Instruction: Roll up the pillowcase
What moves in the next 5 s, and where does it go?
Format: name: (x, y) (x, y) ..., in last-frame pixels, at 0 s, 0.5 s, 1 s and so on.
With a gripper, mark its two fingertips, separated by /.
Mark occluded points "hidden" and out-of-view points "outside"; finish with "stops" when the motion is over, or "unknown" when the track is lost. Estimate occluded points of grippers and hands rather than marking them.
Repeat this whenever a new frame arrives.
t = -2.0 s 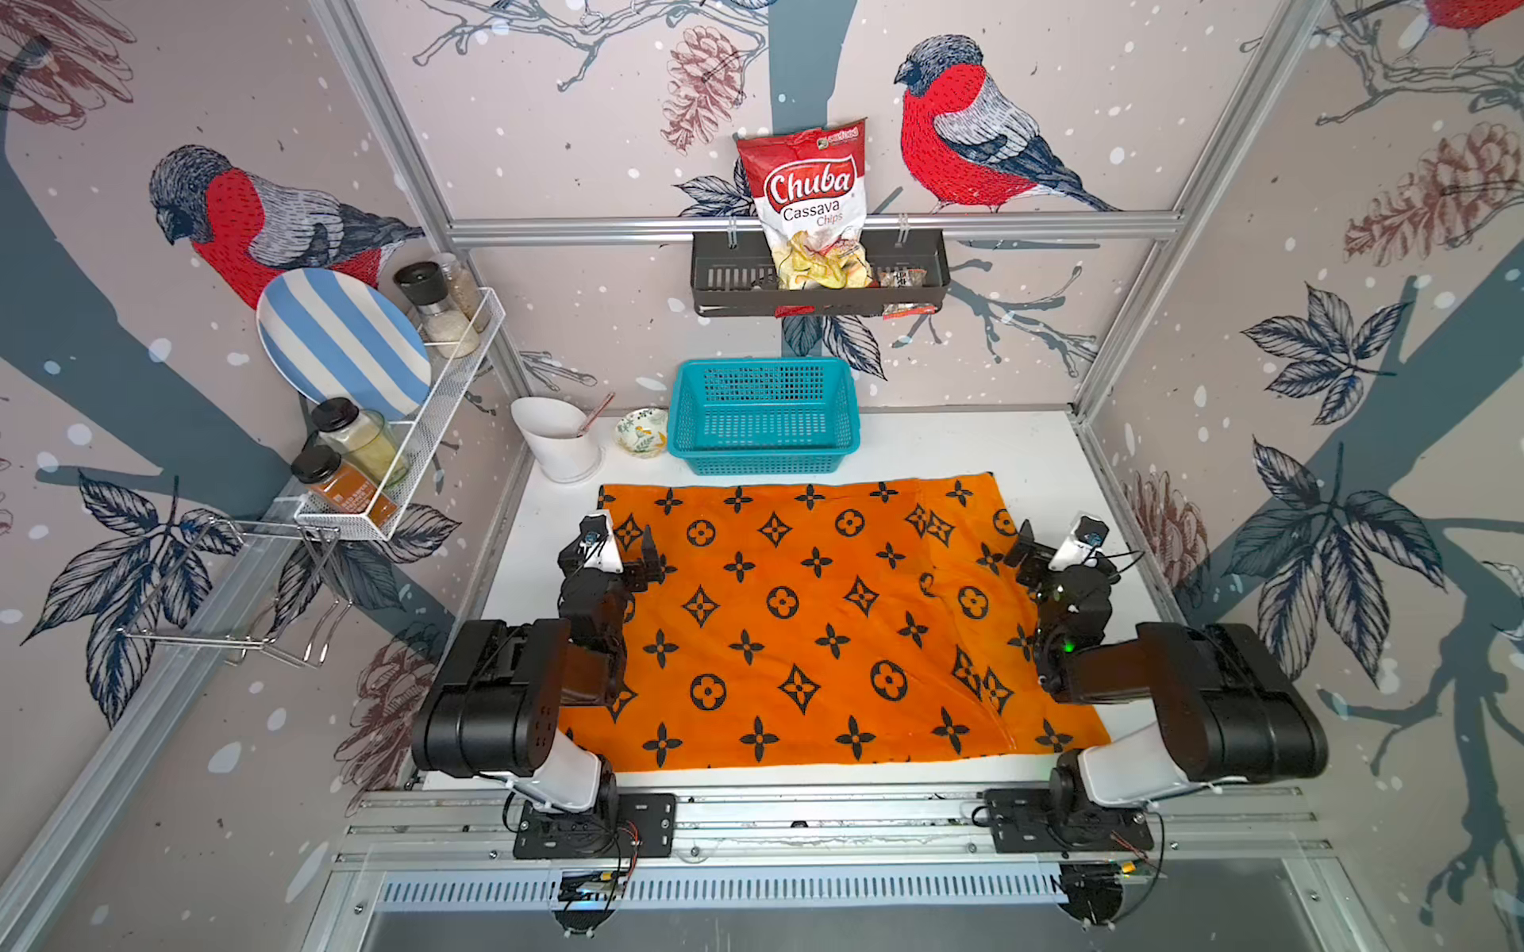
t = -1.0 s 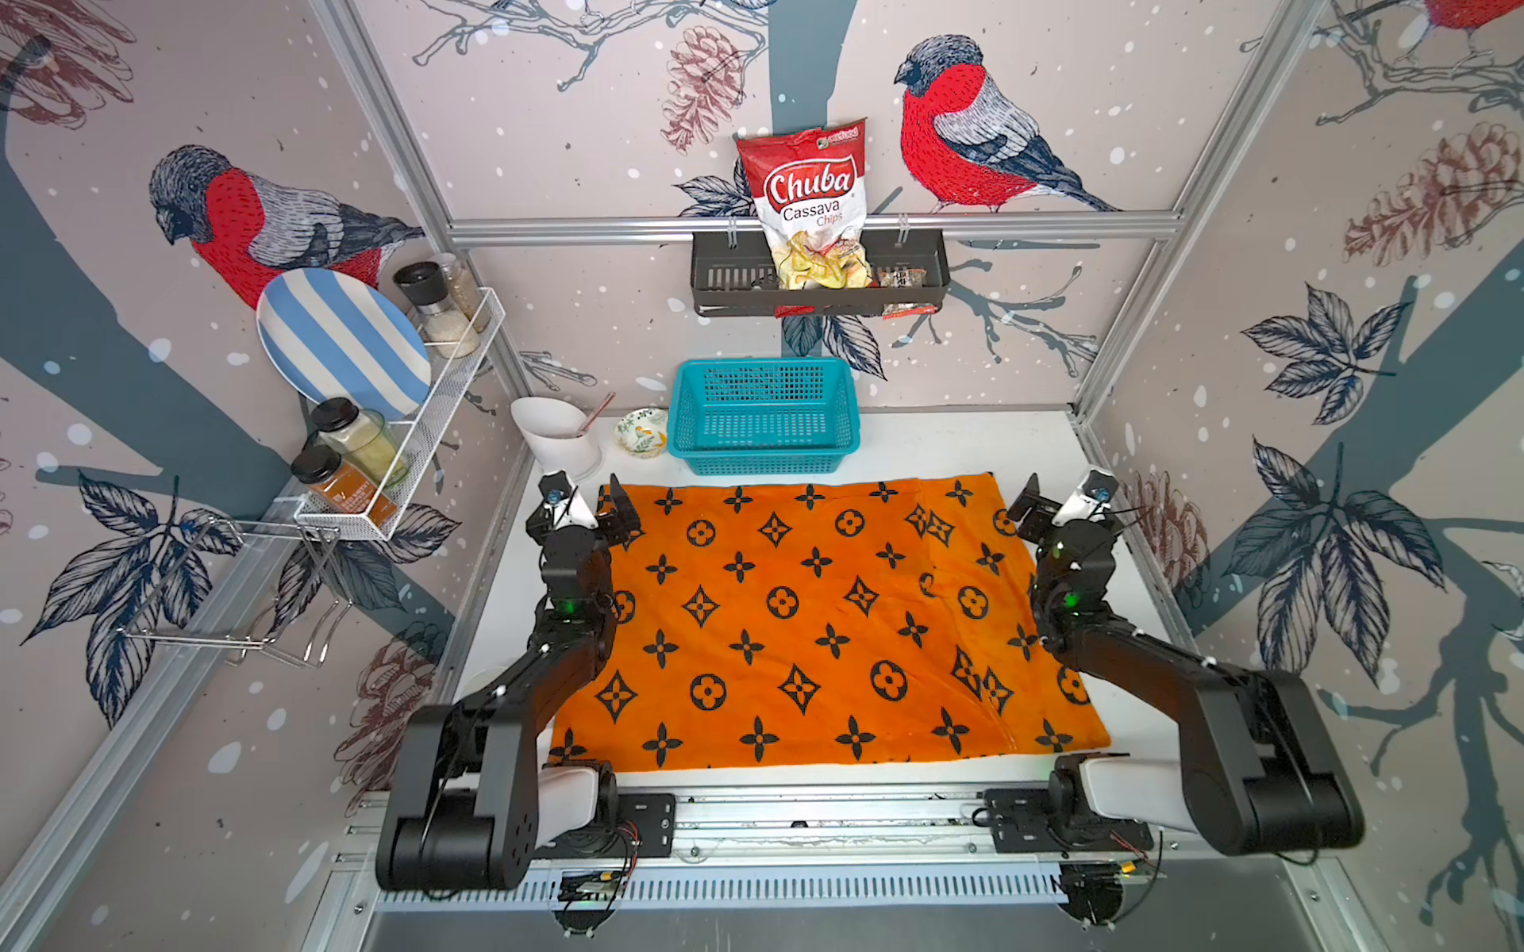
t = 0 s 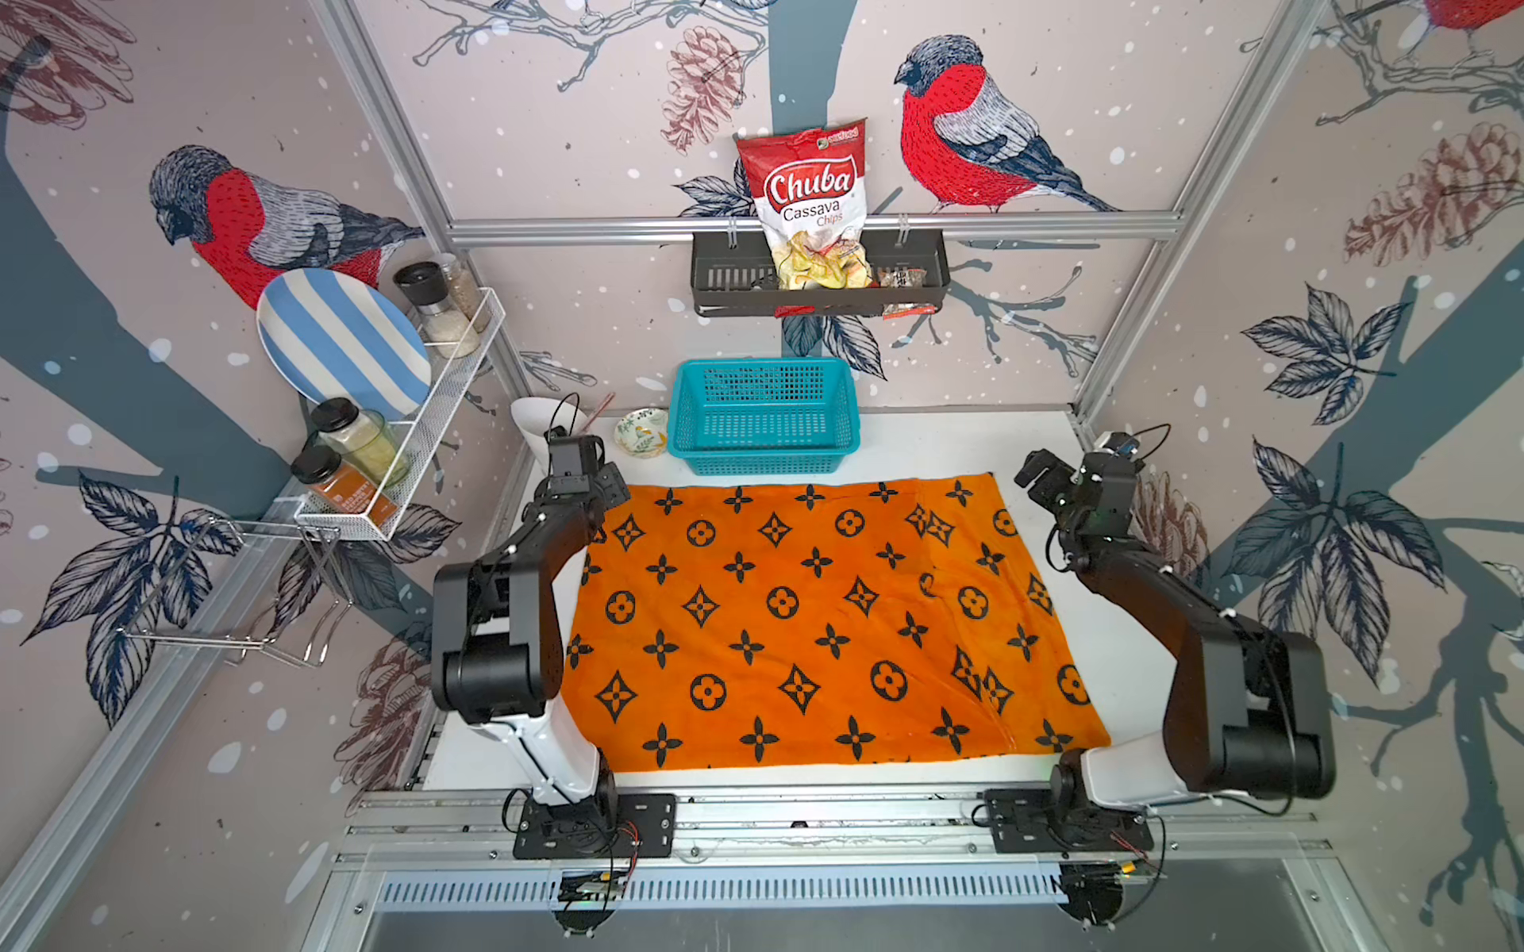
orange patterned pillowcase: (817, 626) (817, 626) (817, 626) (817, 626) (817, 626) (817, 626) (817, 626) (819, 624) (821, 607) (827, 580) (830, 571)
robot's left gripper: (574, 496)/(611, 479) (599, 499)/(624, 487) (593, 496)/(621, 485) (612, 490)/(613, 489) (617, 492)/(617, 491) (618, 491)/(618, 491) (619, 492)/(620, 491) (610, 477)/(611, 476) (587, 466)/(588, 465) (587, 417)/(587, 417) (583, 435)/(584, 435)
robot's right gripper: (1032, 455)/(1079, 486) (1024, 464)/(1071, 494) (1014, 464)/(1061, 492) (1011, 465)/(1058, 492) (1002, 468)/(1029, 484) (986, 469)/(1009, 481) (984, 476)/(992, 480) (1017, 466)/(1019, 467) (1052, 463)/(1053, 463) (1064, 423)/(1065, 423) (1070, 437)/(1071, 438)

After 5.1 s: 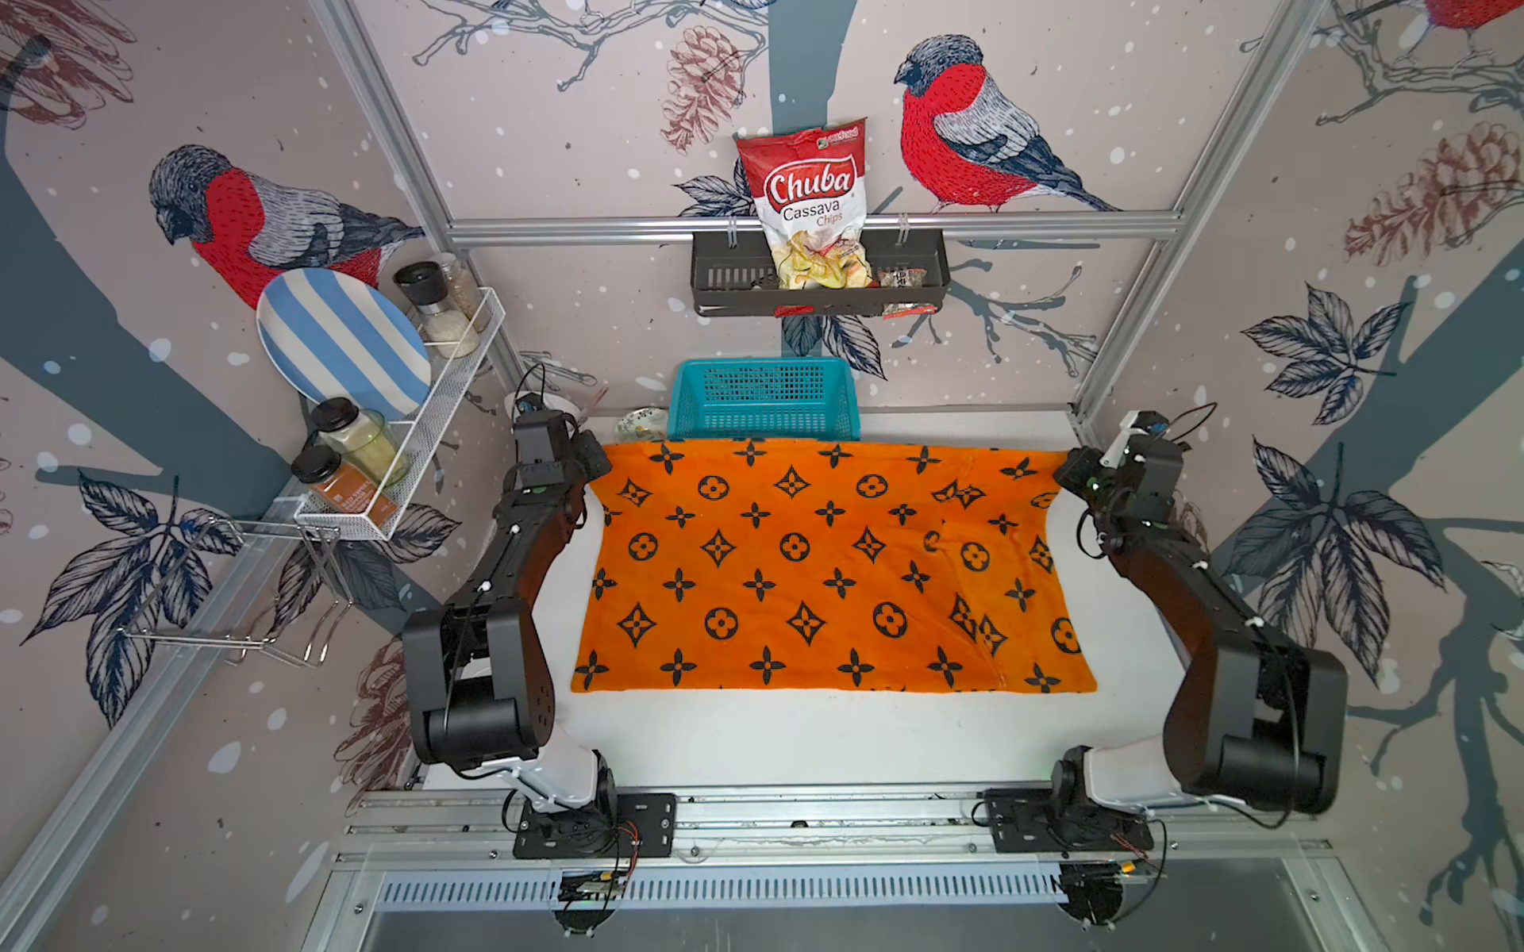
orange patterned pillowcase: (831, 569) (828, 595) (831, 611) (830, 617) (829, 619) (829, 619) (829, 619) (831, 617) (841, 599) (857, 564) (857, 564)
robot's left gripper: (581, 448)/(582, 448) (574, 496)/(574, 496) (561, 531)/(562, 531) (554, 569)/(554, 569) (552, 596)/(553, 595) (558, 629)/(558, 629) (541, 665)/(568, 615) (595, 626)/(605, 612) (635, 620)/(639, 615) (661, 639)/(684, 614) (645, 611)/(669, 595)
robot's right gripper: (1074, 453)/(1075, 454) (1100, 520)/(1101, 520) (1114, 558)/(1115, 559) (1122, 598)/(1122, 598) (1117, 625)/(1118, 626) (1119, 643)/(1121, 645) (1114, 616)/(1140, 680) (1025, 596)/(1046, 617) (1030, 578)/(1033, 582) (1004, 480)/(1014, 490) (892, 543)/(907, 548)

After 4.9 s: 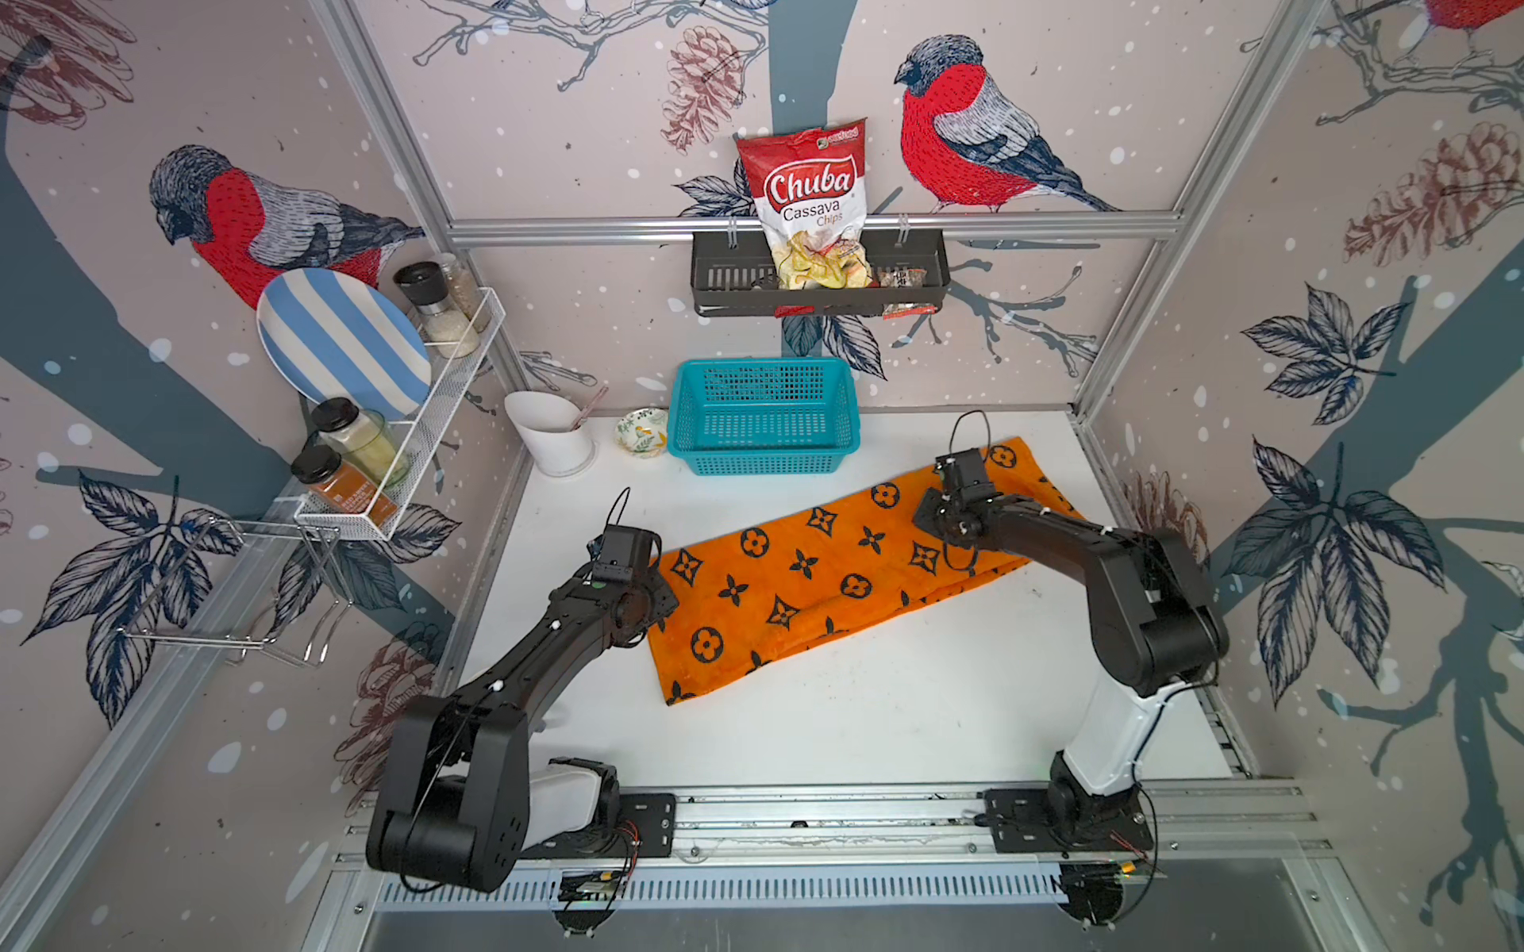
orange patterned pillowcase: (857, 564) (869, 555) (893, 535) (893, 535) (895, 534) (895, 533) (896, 532) (902, 529) (912, 526) stops
robot's left gripper: (642, 613)/(666, 596) (646, 611)/(676, 594) (679, 587)/(705, 573) (684, 566)/(704, 557) (695, 560)/(698, 559) (696, 560)/(700, 558) (698, 559)/(698, 559) (700, 546)/(700, 546) (731, 539)/(732, 539) (736, 545)/(742, 541) (720, 557)/(749, 539)
robot's right gripper: (921, 514)/(935, 521) (911, 535)/(924, 541) (909, 524)/(932, 531) (850, 534)/(879, 533) (737, 633)/(766, 609) (716, 666)/(741, 638) (730, 643)/(730, 643) (731, 635)/(732, 634) (766, 626)/(768, 625) (779, 633)/(780, 632) (781, 630)/(782, 629)

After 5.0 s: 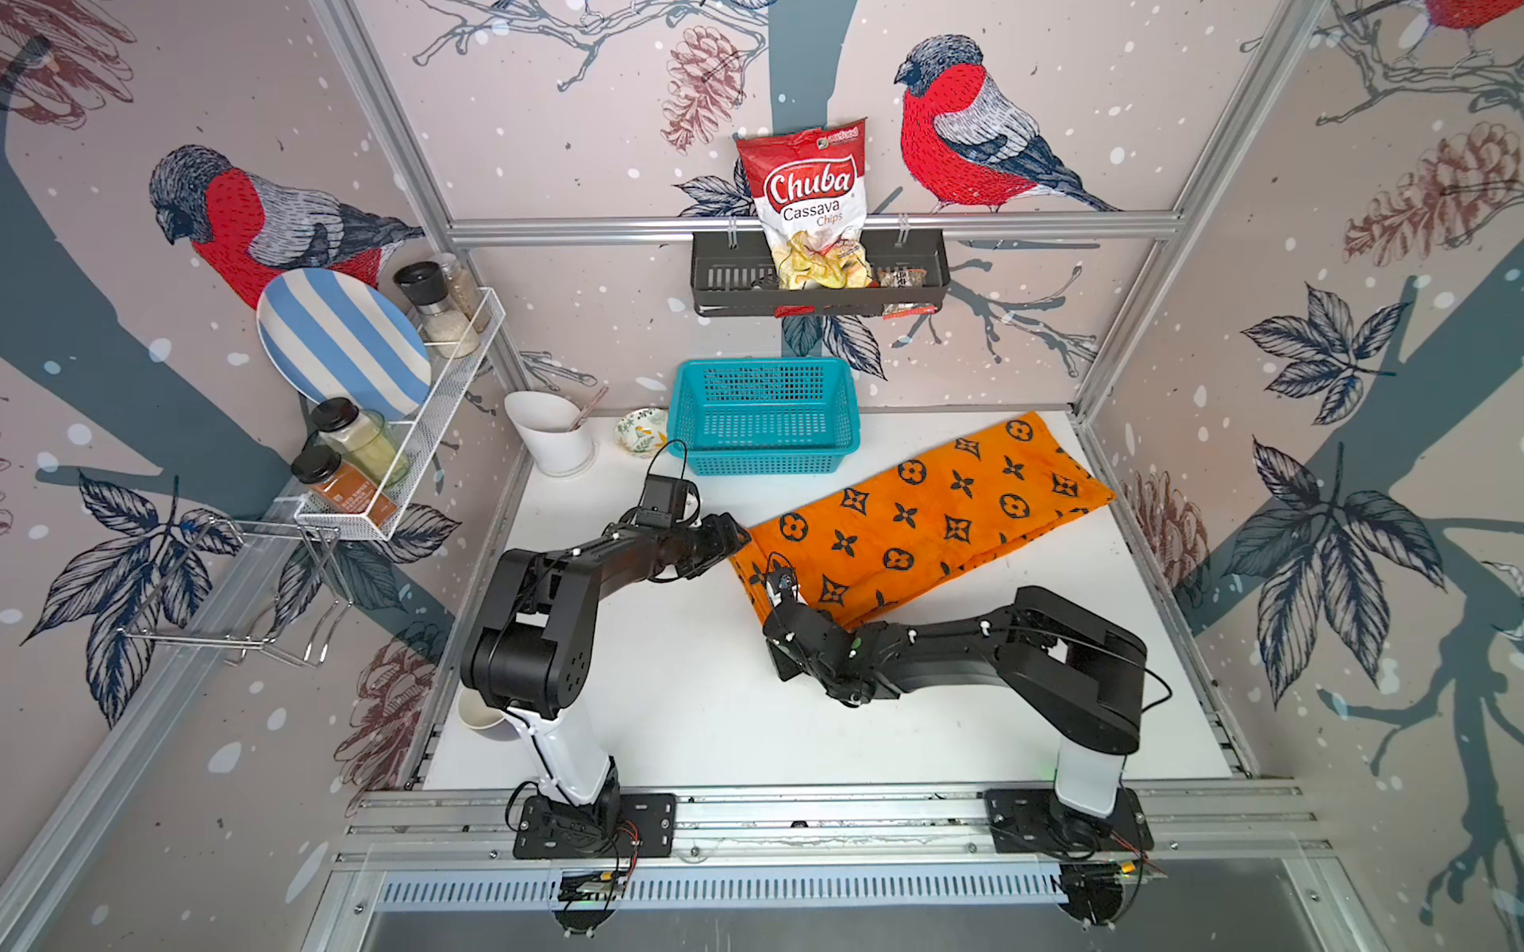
robot's left gripper: (720, 557)/(749, 539) (742, 560)/(752, 552) (743, 560)/(752, 553) (742, 559)/(755, 549) (723, 537)/(757, 516) (733, 571)/(761, 551) (744, 559)/(769, 542) (767, 548)/(791, 534) (785, 543)/(802, 531) stops
robot's right gripper: (781, 630)/(782, 629) (769, 636)/(787, 626) (758, 645)/(785, 625) (783, 625)/(786, 623) (794, 618)/(797, 617) (814, 607)/(816, 607) (798, 615)/(800, 615) (811, 611)/(813, 612) (800, 602)/(831, 608) (803, 583)/(828, 579) (797, 601)/(822, 592)

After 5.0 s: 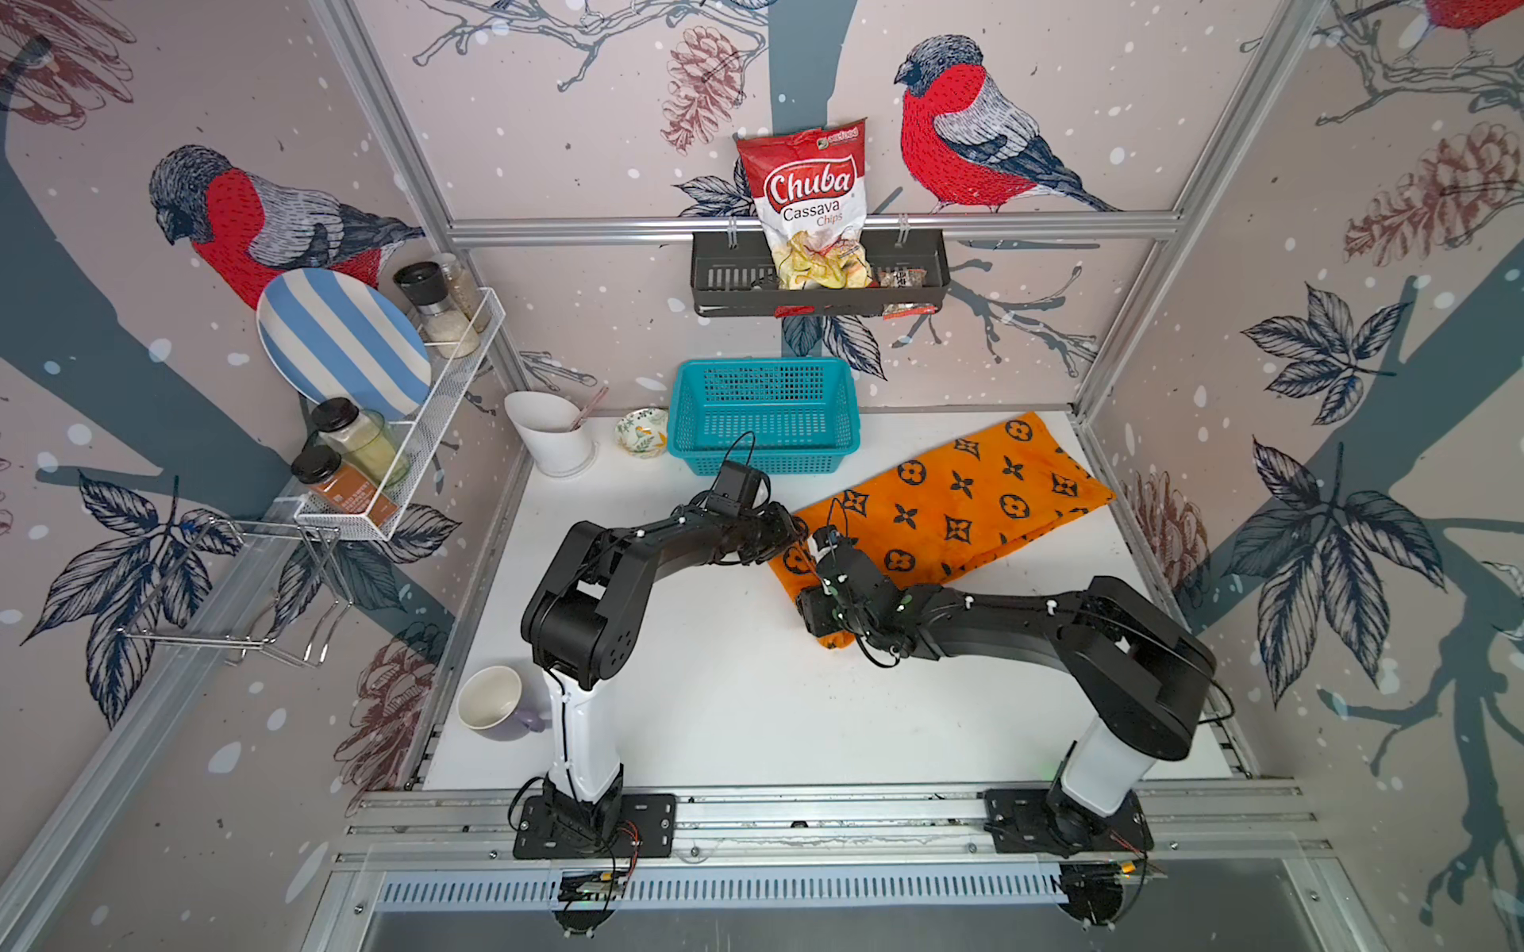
robot's left gripper: (786, 545)/(804, 533) (786, 544)/(806, 531) (787, 542)/(807, 530) (787, 543)/(807, 530) (786, 543)/(807, 530) (767, 513)/(804, 498) (753, 551)/(790, 533) (773, 555)/(806, 534) (761, 540)/(792, 526) (757, 529)/(787, 520) (791, 541)/(805, 536)

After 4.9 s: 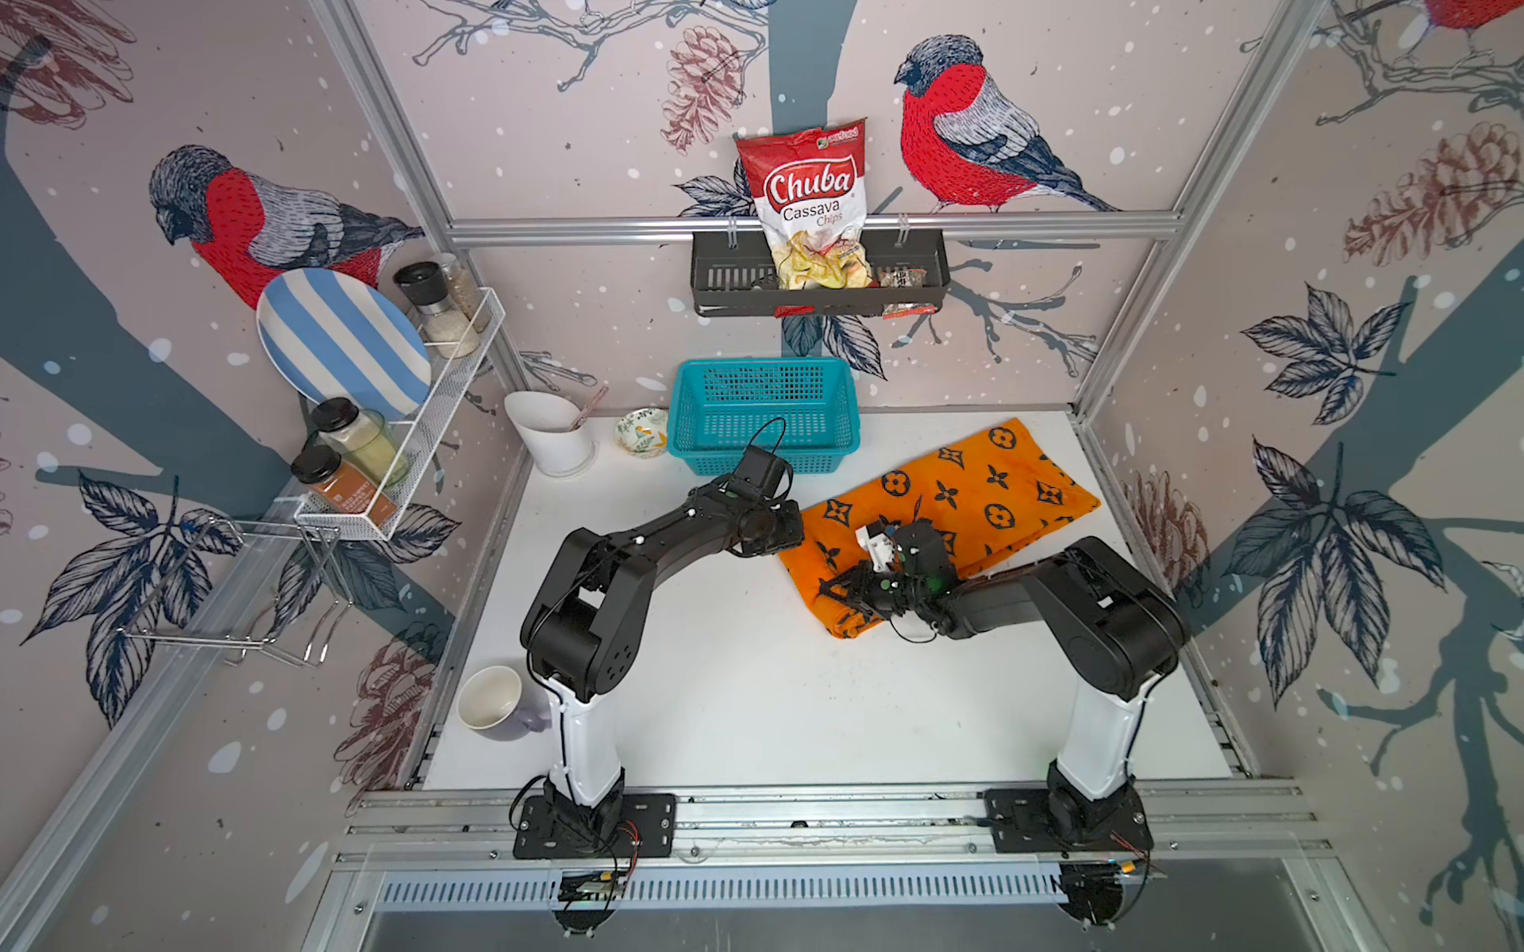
robot's left gripper: (789, 540)/(804, 535) (793, 544)/(807, 539) (793, 544)/(807, 539) (793, 545)/(808, 540) (788, 532)/(808, 526) (761, 526)/(789, 517) (772, 556)/(807, 540) (782, 548)/(805, 538) stops
robot's right gripper: (823, 590)/(824, 591) (811, 582)/(843, 584) (818, 577)/(855, 568) (810, 612)/(848, 595) (820, 605)/(824, 603) (827, 608)/(832, 608) (839, 605)/(842, 606) (831, 612)/(834, 613) (822, 591)/(858, 593) (812, 600)/(848, 582) (829, 628)/(863, 607)

